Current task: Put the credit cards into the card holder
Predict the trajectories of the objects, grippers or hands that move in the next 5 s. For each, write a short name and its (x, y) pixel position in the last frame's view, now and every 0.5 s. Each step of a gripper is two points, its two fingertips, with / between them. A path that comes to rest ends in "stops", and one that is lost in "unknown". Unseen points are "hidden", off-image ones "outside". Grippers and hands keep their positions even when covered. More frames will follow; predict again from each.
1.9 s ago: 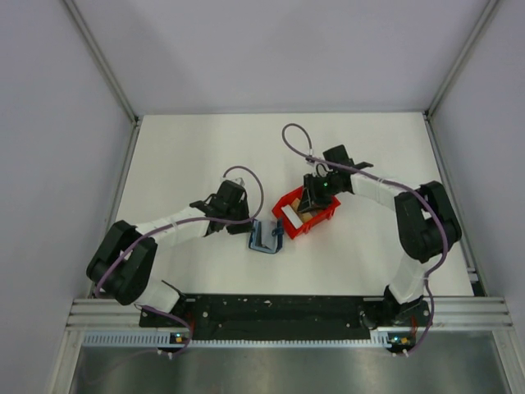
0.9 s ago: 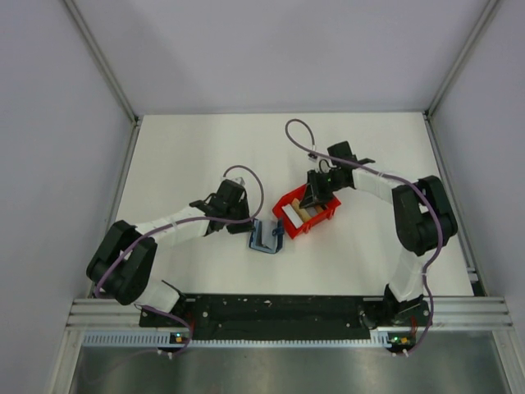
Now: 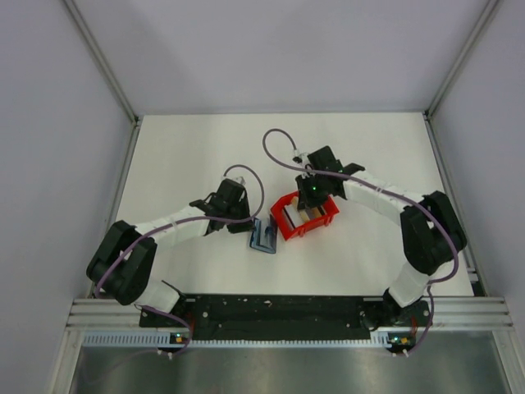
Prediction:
blue card holder: (263, 235) (263, 235) (263, 235) (262, 235) (262, 236) (262, 236) (262, 236) (262, 236) (261, 238) (259, 242) (254, 249)
silver credit card: (311, 213) (305, 216) (304, 217) (302, 218) (301, 218) (300, 217) (299, 216) (295, 213) (286, 214) (274, 218) (256, 230)
gold credit card: (302, 213) (299, 214) hidden hidden hidden hidden (290, 215) hidden hidden hidden hidden
robot's left gripper: (254, 228)/(254, 228) (254, 228)/(254, 228) (254, 228)/(254, 228) (254, 228)/(254, 228) (254, 228)/(254, 228) (253, 229)/(253, 229) (253, 229)/(253, 229) (253, 229)/(253, 229) (253, 226)/(253, 226) (245, 235)/(245, 235) (240, 241)/(240, 241)
robot's right gripper: (299, 209)/(300, 209) (291, 214)/(294, 212) (282, 221)/(290, 218) (278, 221)/(287, 219) (278, 219)/(286, 218) (280, 217)/(284, 216) (291, 211)/(291, 211) (289, 210)/(289, 210) (292, 197)/(292, 197) (276, 216)/(276, 216) (256, 229)/(256, 229)

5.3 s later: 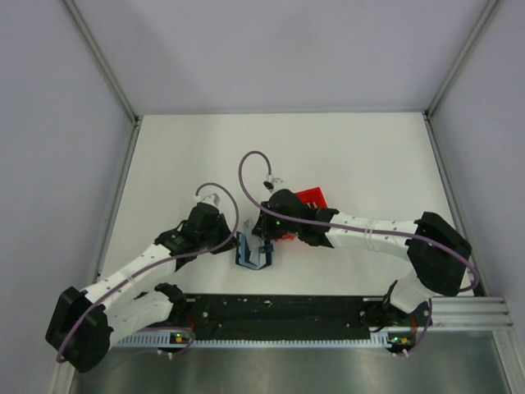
silver credit card: (253, 234) (258, 232) (252, 232) (255, 223) (276, 226) (276, 229) (278, 228) (274, 231) (259, 235) (252, 236) (246, 236)
robot's left gripper: (238, 243)/(238, 243) (237, 243)/(237, 243) (237, 242)/(237, 242) (232, 246)/(232, 246) (228, 254)/(228, 254) (229, 254)/(229, 254) (229, 254)/(229, 254) (229, 254)/(229, 254) (230, 254)/(230, 254) (230, 253)/(230, 253) (230, 249)/(230, 249)
robot's right gripper: (253, 232)/(253, 232) (267, 232)/(267, 232) (247, 231)/(247, 231) (256, 221)/(256, 221) (277, 229)/(277, 229) (277, 233)/(277, 233) (280, 234)/(280, 234) (274, 237)/(274, 237) (259, 234)/(259, 234) (248, 237)/(248, 237) (244, 236)/(244, 236)

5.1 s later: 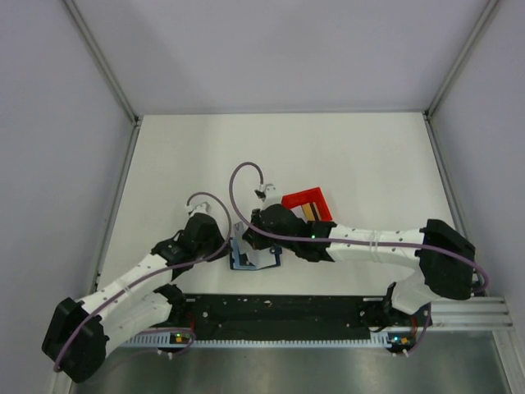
silver credit card: (244, 236) (245, 241) (247, 242) (247, 244) (249, 246) (248, 242) (243, 238) (242, 238) (245, 240) (246, 241) (248, 247)

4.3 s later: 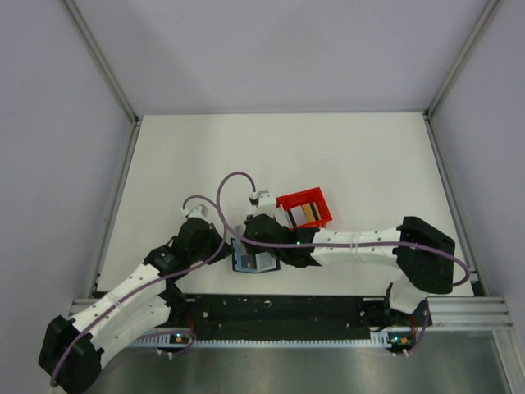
silver credit card: (245, 240) (247, 245) (249, 248) (249, 250) hidden hidden hidden hidden hidden (264, 250) (261, 248)
robot's right gripper: (242, 239)/(242, 239) (243, 241)/(243, 241) (248, 242)/(248, 242) (241, 245)/(241, 245) (232, 248)/(232, 248) (238, 248)/(238, 248) (243, 247)/(243, 247) (251, 244)/(251, 244) (260, 242)/(260, 242) (264, 245)/(264, 245) (253, 253)/(253, 253)

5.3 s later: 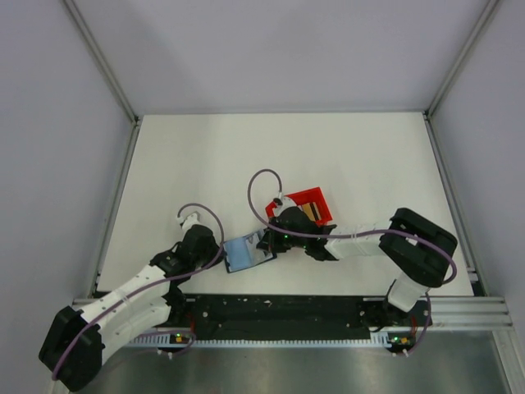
silver credit card: (258, 247) (258, 245) (256, 243) (254, 243) (251, 243) (249, 244) (248, 244) (246, 247) (242, 250) stops
robot's right gripper: (258, 245)/(258, 245) (257, 243)/(257, 243) (256, 241)/(256, 241) (255, 242)/(255, 242) (250, 240)/(250, 240) (253, 241)/(253, 241) (250, 243)/(250, 243) (251, 247)/(251, 247) (244, 250)/(244, 250) (239, 252)/(243, 252) (244, 252)/(251, 252)

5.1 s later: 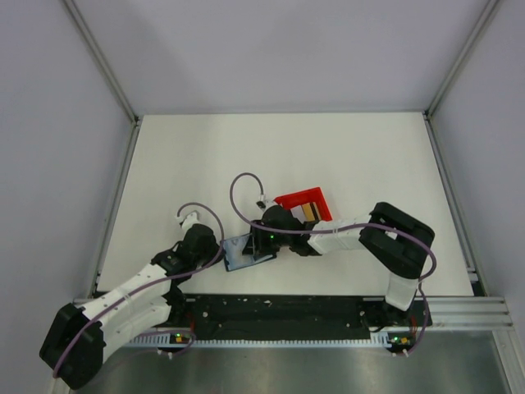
red plastic bin: (299, 214) (299, 214) (299, 214) (299, 214) (299, 214) (299, 214) (293, 215) (290, 216) stops
robot's right gripper: (243, 253)/(250, 252) (238, 255)/(243, 254) (244, 238)/(253, 235) (271, 208)/(281, 206) (278, 211)/(289, 209) (278, 209)/(285, 208) (281, 207)/(282, 207) (284, 204)/(284, 204) (292, 204)/(292, 204) (288, 200)/(288, 200) (279, 215)/(279, 215)

